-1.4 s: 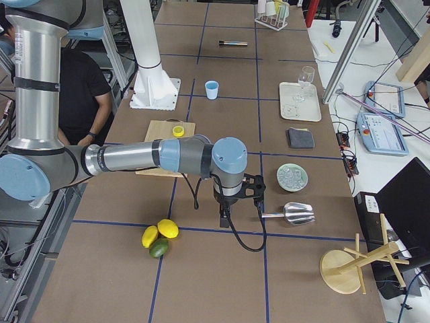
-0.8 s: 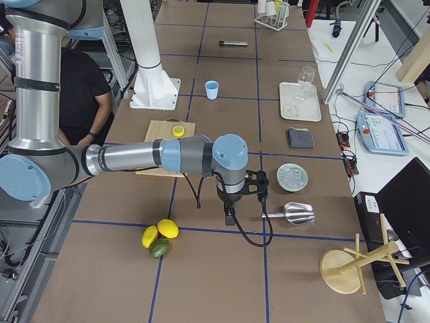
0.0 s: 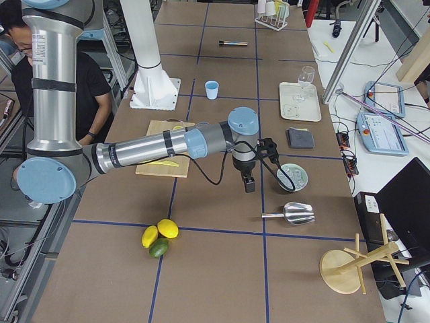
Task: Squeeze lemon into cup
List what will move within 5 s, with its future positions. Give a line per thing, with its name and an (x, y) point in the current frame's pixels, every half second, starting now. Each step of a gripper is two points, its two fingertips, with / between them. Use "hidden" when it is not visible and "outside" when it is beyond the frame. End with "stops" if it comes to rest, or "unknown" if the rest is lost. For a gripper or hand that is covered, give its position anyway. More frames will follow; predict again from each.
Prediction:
robot's right gripper: (242, 171)/(248, 191) (237, 148)/(240, 165) (216, 121)/(213, 136) (194, 115)/(190, 128) (184, 119)/(181, 132) (181, 125)/(178, 137) (177, 125)/(175, 138) (177, 126)/(174, 137) (177, 127)/(175, 137) stops

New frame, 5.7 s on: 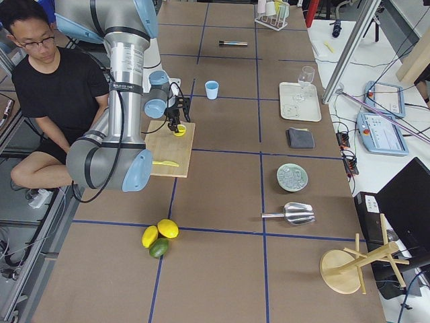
lemon slice: (181, 129) (185, 124) (188, 120) (195, 110) (204, 95) (214, 80) (215, 81) hidden hidden hidden hidden
robot's left gripper: outside outside outside outside outside outside outside outside outside outside/(250, 4) (242, 15)/(241, 21)
robot's right gripper: (179, 126)/(177, 133) (179, 122)/(178, 129) (185, 117)/(183, 125) (191, 108)/(189, 116) (205, 85)/(203, 92) (212, 77)/(210, 84) (213, 78)/(211, 84) (213, 76)/(210, 84) (215, 74)/(211, 85) (227, 85)/(226, 96) (245, 109)/(247, 124)

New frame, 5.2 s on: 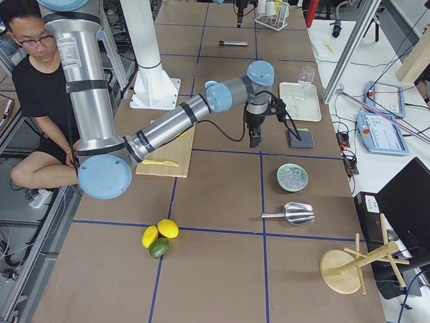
steel muddler with black tip: (233, 43) (233, 43) (233, 43) (233, 43) (234, 41) (235, 39) (236, 37) (240, 37) (244, 38) (235, 46) (227, 55)
robot's left gripper: (238, 23)/(238, 29) (236, 35)/(236, 41) (238, 38)/(239, 45) (239, 40)/(239, 47) (239, 42)/(239, 47) (239, 43)/(239, 45) (242, 39)/(241, 40) (254, 30)/(253, 32) (251, 34)/(250, 36) (235, 40)/(233, 41) (224, 53)/(223, 55)
robot's right gripper: (249, 129)/(252, 146) (250, 156)/(253, 178) (250, 158)/(253, 180) (251, 157)/(254, 178) (252, 156)/(255, 178) (252, 156)/(254, 178) (252, 155)/(255, 177) (248, 156)/(250, 178) (242, 162)/(243, 185) (237, 168)/(237, 192) (236, 172)/(235, 195)

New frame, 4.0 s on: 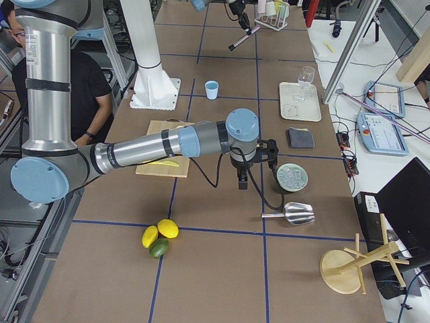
steel muddler with black tip: (244, 38) (235, 47) (227, 55) (218, 64) (219, 72) (219, 72) (220, 71) (228, 60) (238, 46) (243, 35) (241, 28)
robot's left gripper: (251, 34)/(250, 36) (234, 40)/(233, 41) (224, 53)/(223, 55) (223, 59)/(222, 60) (223, 68)/(222, 69) (223, 73)/(222, 74) (224, 66)/(223, 67) (231, 52)/(229, 53) (246, 45)/(244, 46) (254, 24)/(253, 25) (252, 18)/(251, 20)
robot's right gripper: (242, 162)/(243, 185) (237, 168)/(237, 192) (236, 172)/(235, 195) (236, 172)/(234, 195) (236, 172)/(235, 195) (236, 171)/(235, 194) (236, 169)/(235, 192) (233, 173)/(232, 196) (229, 186)/(229, 209) (227, 195)/(227, 218) (227, 201)/(228, 224)

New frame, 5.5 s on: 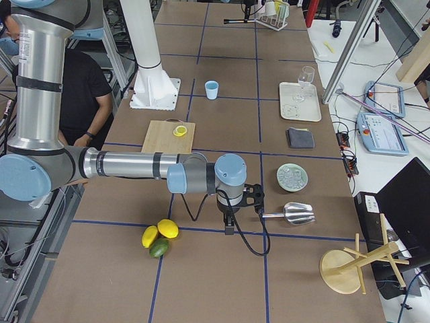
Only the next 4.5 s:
steel muddler with black tip: (239, 21) (237, 27) (235, 34) (234, 36) stops
robot's left gripper: (245, 22)/(245, 24) (243, 30)/(243, 32) (240, 36)/(240, 38) (239, 37)/(238, 39) (244, 30)/(243, 37) (259, 13)/(257, 20) outside/(260, 2) outside outside outside
robot's right gripper: (228, 206)/(229, 230) (229, 206)/(230, 229) (231, 204)/(233, 227) (232, 204)/(234, 227) (232, 204)/(234, 227) (235, 204)/(237, 227) (236, 205)/(238, 229) (242, 199)/(244, 222) (244, 194)/(246, 217) (244, 191)/(246, 214)

